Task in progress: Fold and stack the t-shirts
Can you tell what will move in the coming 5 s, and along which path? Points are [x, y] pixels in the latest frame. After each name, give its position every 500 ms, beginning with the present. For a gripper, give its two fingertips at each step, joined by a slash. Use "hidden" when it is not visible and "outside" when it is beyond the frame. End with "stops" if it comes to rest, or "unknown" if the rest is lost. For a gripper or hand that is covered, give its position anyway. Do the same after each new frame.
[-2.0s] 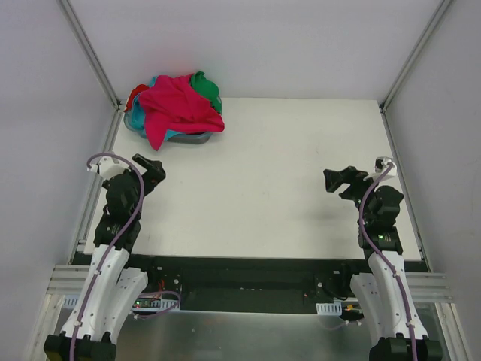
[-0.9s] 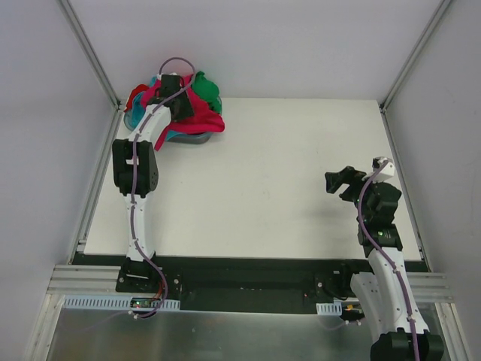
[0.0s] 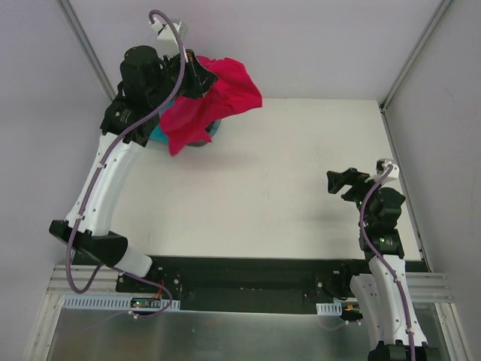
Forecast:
crimson t-shirt: [207, 98] [270, 156] [259, 194] [254, 195] [253, 195] [253, 195] [253, 195] [253, 195] [262, 193] [277, 189] [298, 192]
robot's left gripper: [215, 74]/[215, 74] [263, 87]/[263, 87] [201, 172]/[222, 168] [182, 170]/[205, 163] [236, 154]/[258, 156] [248, 157]/[269, 163] [251, 166]/[271, 174] [255, 171]/[260, 173] [245, 159]/[245, 159] [193, 118]/[193, 118] [139, 118]/[139, 118]
robot's right gripper: [329, 171]/[352, 176] [335, 171]/[358, 177] [331, 176]/[354, 183] [299, 185]/[321, 188] [290, 190]/[310, 193] [291, 192]/[297, 193] [299, 195]/[299, 195] [300, 195]/[300, 195] [313, 187]/[313, 187] [357, 144]/[357, 144] [435, 114]/[435, 114]

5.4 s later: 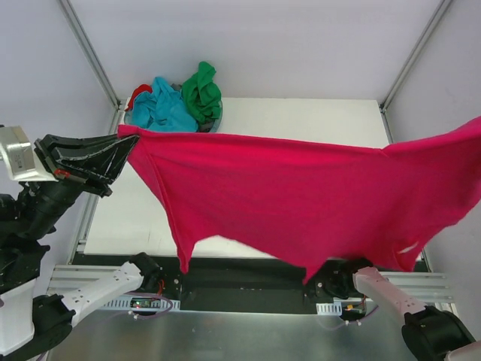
crimson t-shirt: [316, 194] [297, 194] [282, 204] [280, 206] [281, 206] [288, 203] [296, 199] [300, 197] [300, 197] [300, 195] [304, 178]
robot's left gripper: [139, 130]/[139, 130] [204, 108]/[216, 108] [196, 132]/[221, 132] [198, 160]/[222, 158] [206, 172]/[229, 170] [214, 161]/[236, 158] [231, 143]/[252, 140] [235, 130]/[257, 128] [232, 174]/[256, 176] [227, 168]/[250, 169] [230, 143]/[251, 143]
robot's right gripper: outside [391, 77]/[391, 77] [335, 131]/[360, 126] [334, 149]/[361, 152] [329, 170]/[351, 178] [341, 166]/[362, 176] [353, 155]/[373, 164] [357, 150]/[377, 159] [341, 174]/[363, 183] [335, 180]/[356, 189] [336, 165]/[356, 173]

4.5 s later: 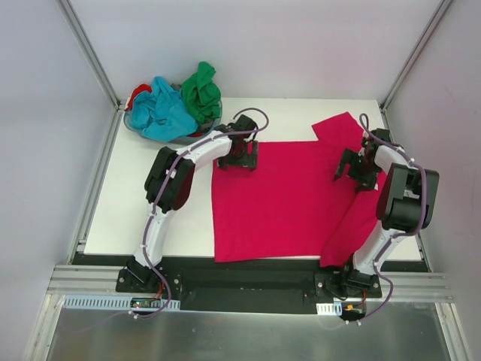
crimson t-shirt: [300, 196] [304, 178] [305, 176] stops
robot's left gripper: [227, 169]/[250, 169] [230, 144]/[251, 144] [234, 135]/[256, 136] [232, 180]/[255, 183] [226, 197]/[248, 197] [220, 190]/[241, 187] [218, 188]/[240, 185] [193, 214]/[216, 208] [201, 214]/[215, 209] [210, 214]/[217, 211] [213, 215]/[216, 214]
robot's right gripper: [335, 180]/[356, 189] [336, 165]/[356, 174] [342, 160]/[363, 170] [346, 216]/[366, 235] [341, 232]/[354, 247] [358, 228]/[368, 247] [367, 217]/[379, 241] [357, 225]/[368, 250] [356, 226]/[364, 251] stops

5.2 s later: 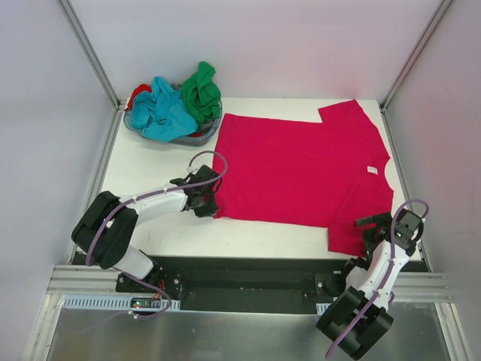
crimson t-shirt: [307, 174] [307, 174] [307, 174] [307, 173] [307, 172] [303, 178] [302, 174] [302, 169] [301, 164] stops
robot's left gripper: [213, 213]/[213, 213] [209, 211]/[209, 211] [209, 212]/[209, 212] [209, 210]/[209, 210] [207, 203]/[207, 203] [202, 209]/[202, 209] [208, 196]/[208, 196] [203, 179]/[203, 179] [207, 169]/[207, 169] [195, 164]/[216, 159] [208, 166]/[231, 161]
robot's right gripper: [356, 226]/[364, 251] [359, 230]/[368, 257] [360, 239]/[365, 260] [366, 256]/[366, 256] [381, 230]/[381, 230] [378, 235]/[378, 235] [377, 229]/[377, 229] [375, 196]/[375, 196] [377, 174]/[377, 174] [360, 149]/[373, 158] [341, 166]/[362, 180]

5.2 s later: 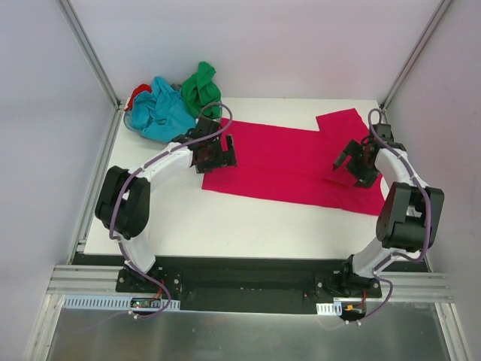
crimson t-shirt: [301, 162] [300, 160] [295, 159] [295, 159] [295, 161] [296, 187] [292, 203] stops
robot's left gripper: [213, 170]/[236, 165] [212, 181]/[234, 176] [209, 181]/[231, 177] [207, 179]/[230, 175] [215, 175]/[237, 171] [208, 206]/[232, 202] [199, 227]/[223, 222] [197, 180]/[222, 175] [194, 160]/[212, 156] [193, 163]/[204, 159] [199, 163]/[205, 160]
robot's right gripper: [335, 170]/[354, 184] [329, 171]/[347, 186] [315, 128]/[330, 143] [327, 153]/[348, 165] [330, 177]/[350, 189] [334, 204]/[354, 219] [336, 222]/[356, 239] [347, 180]/[368, 195] [343, 145]/[362, 158] stops

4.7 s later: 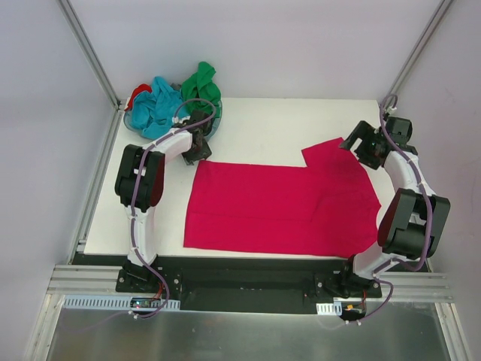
crimson t-shirt: [292, 205] [292, 205] [292, 205] [291, 206] [291, 206] [290, 209] [290, 214] [289, 219] [287, 222] stops
robot's left gripper: [194, 162]/[204, 158] [202, 163]/[204, 163] [207, 164]/[207, 164] [208, 164]/[208, 164] [207, 165]/[207, 165] [208, 163]/[208, 163] [204, 176]/[204, 176] [197, 188]/[197, 188] [197, 192]/[197, 192] [186, 209]/[196, 205] [184, 197]/[209, 189]
robot's right gripper: [341, 146]/[359, 159] [341, 145]/[359, 158] [338, 131]/[359, 138] [333, 134]/[354, 137] [335, 145]/[343, 146] [339, 153]/[339, 153] [349, 167]/[349, 167] [363, 180]/[363, 180] [369, 195]/[369, 195] [370, 225]/[377, 230] [341, 202]/[364, 217]

